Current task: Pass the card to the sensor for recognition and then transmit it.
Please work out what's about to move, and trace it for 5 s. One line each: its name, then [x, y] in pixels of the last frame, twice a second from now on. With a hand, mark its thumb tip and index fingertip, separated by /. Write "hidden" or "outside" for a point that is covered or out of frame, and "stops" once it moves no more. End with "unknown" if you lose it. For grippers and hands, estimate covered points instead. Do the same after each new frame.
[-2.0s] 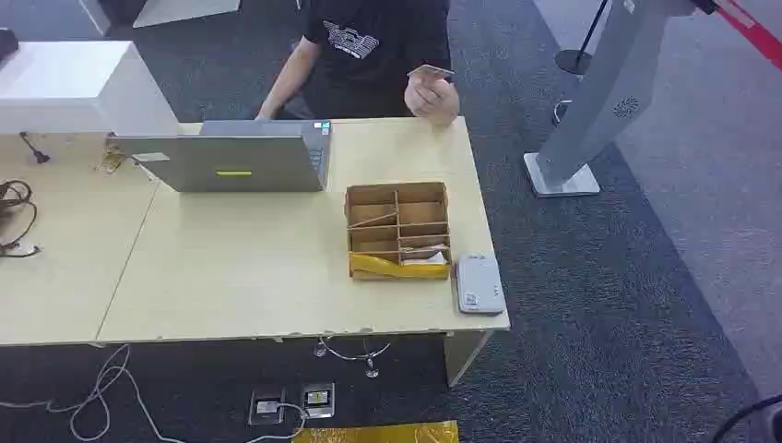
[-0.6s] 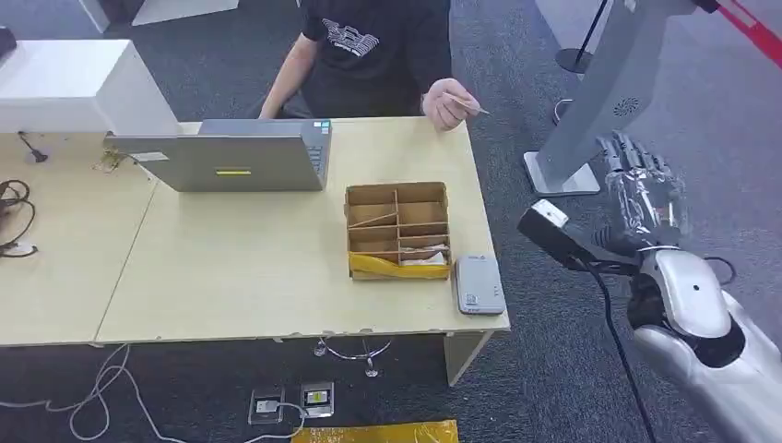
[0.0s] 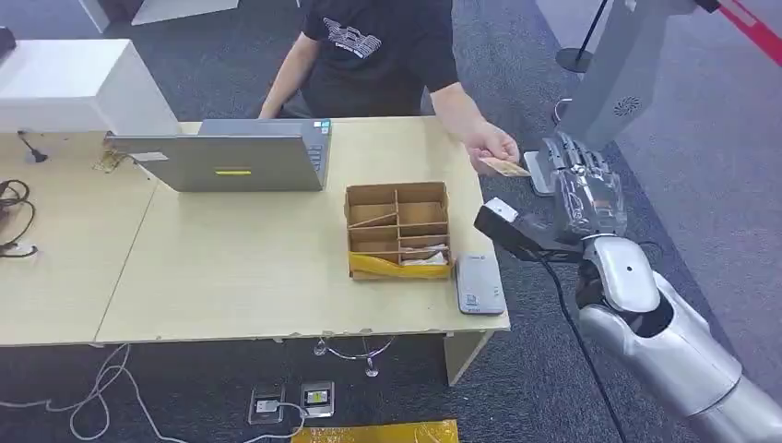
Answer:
yellow printed card: [505, 166] [510, 206] [515, 213] [521, 220] [517, 233] [492, 260] [487, 274] [485, 277] [489, 259] [495, 189] [474, 167]
robot hand: [519, 220]/[547, 140] [502, 212]/[520, 137] [511, 218]/[524, 160] [520, 224]/[527, 183] [517, 237]/[519, 209] [489, 264]/[491, 237] [481, 279]/[482, 257] [479, 283]/[480, 263] [482, 266]/[482, 247] [489, 197]/[485, 175] [471, 176]/[463, 152]
human hand on the left: [271, 127]/[259, 137] [271, 127]/[259, 137] [271, 127]/[259, 137] [271, 127]/[259, 137] [271, 127]/[259, 137] [270, 127]/[257, 137] [253, 122]/[235, 128] [249, 122]/[229, 127] stops
human hand on the right: [502, 155]/[516, 160] [513, 195]/[525, 196] [453, 162]/[462, 167] [392, 129]/[399, 139] [342, 105]/[348, 117] [340, 107]/[346, 119] [340, 109]/[346, 120] [339, 110]/[345, 121] [338, 109]/[345, 120] [363, 96]/[364, 107] [388, 119]/[406, 141]

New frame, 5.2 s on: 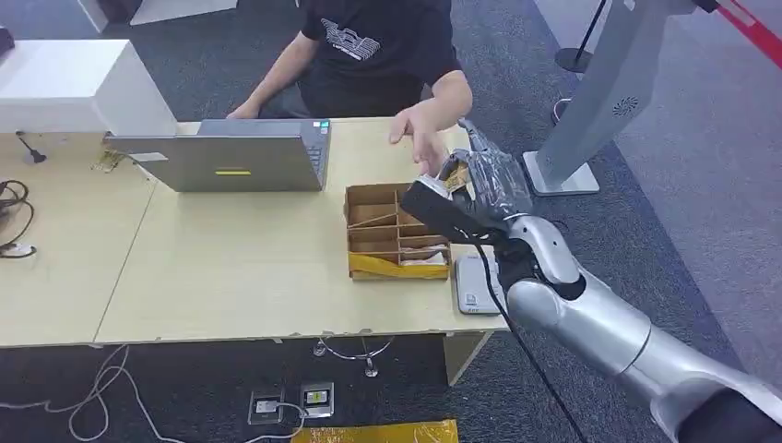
yellow printed card: [458, 179] [453, 176] [398, 124] [359, 132] hidden hidden hidden hidden hidden hidden hidden
robot hand: [457, 187]/[447, 163] [462, 202]/[461, 169] [461, 222]/[474, 152] [451, 253]/[464, 183] [435, 254]/[449, 194] [419, 254]/[434, 205] [413, 256]/[426, 209] [407, 260]/[417, 215] [403, 262]/[410, 220] [406, 260]/[411, 232] [409, 259]/[411, 241]
human hand on the right: [393, 140]/[426, 170] [425, 163]/[438, 174] [396, 117]/[394, 127] [357, 120]/[367, 130] [352, 132]/[361, 142] [348, 143]/[355, 154] stops

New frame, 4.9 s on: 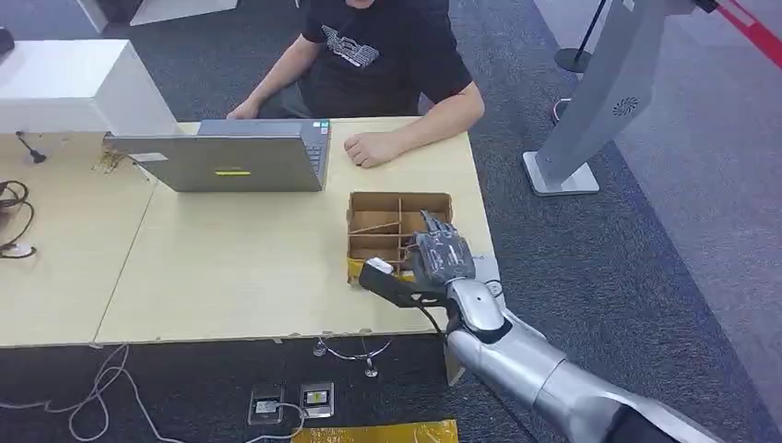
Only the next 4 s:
pale thin card: [422, 251] [419, 251] hidden hidden hidden hidden [365, 143] [363, 153] [360, 155]
robot hand: [409, 259]/[412, 241] [407, 258]/[407, 240] [400, 217]/[397, 196] [395, 184]/[391, 162] [398, 191]/[392, 163] [410, 205]/[406, 156] [450, 216]/[459, 144] [544, 229]/[566, 163] [615, 272]/[659, 214]
human hand on the right: [346, 146]/[353, 157] [346, 146]/[353, 157] [365, 136]/[364, 137] [381, 135]/[379, 130] [384, 150]/[397, 159] [378, 140]/[385, 156] [356, 135]/[364, 146] [358, 146]/[356, 161] [356, 147]/[352, 163]

